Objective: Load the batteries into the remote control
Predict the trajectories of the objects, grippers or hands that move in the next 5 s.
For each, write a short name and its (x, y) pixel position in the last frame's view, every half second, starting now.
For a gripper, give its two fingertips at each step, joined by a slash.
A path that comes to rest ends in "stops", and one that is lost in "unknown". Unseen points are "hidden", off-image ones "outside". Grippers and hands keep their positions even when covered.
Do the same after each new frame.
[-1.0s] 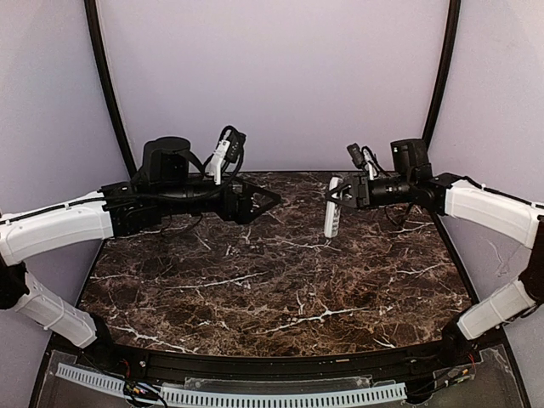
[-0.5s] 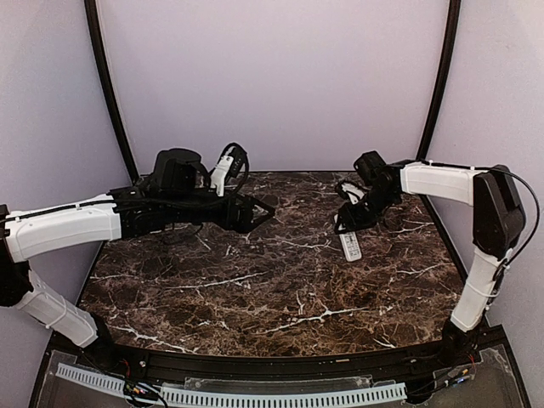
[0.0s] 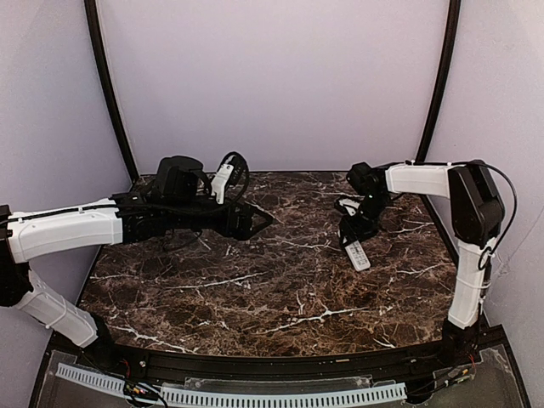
white remote control: (354, 251) (354, 250) (354, 250) (354, 250) (354, 250) (354, 250) (329, 259) (306, 272) (295, 279) stops
robot's left gripper: (246, 210)/(271, 220) (245, 214)/(270, 224) (244, 215)/(269, 226) (244, 215)/(269, 226) (244, 215)/(269, 225) (244, 214)/(268, 225) (244, 214)/(268, 225) (243, 214)/(268, 224) (234, 211)/(260, 217) (227, 213)/(254, 216) (200, 209)/(228, 207)
robot's right gripper: (344, 246)/(357, 242) (345, 247)/(357, 243) (343, 247)/(358, 243) (343, 241)/(363, 236) (370, 234)/(389, 230) (368, 250)/(386, 244) (340, 255)/(357, 248) (321, 268)/(338, 260) (308, 287)/(325, 277) (303, 292)/(321, 281) (323, 233)/(347, 225)

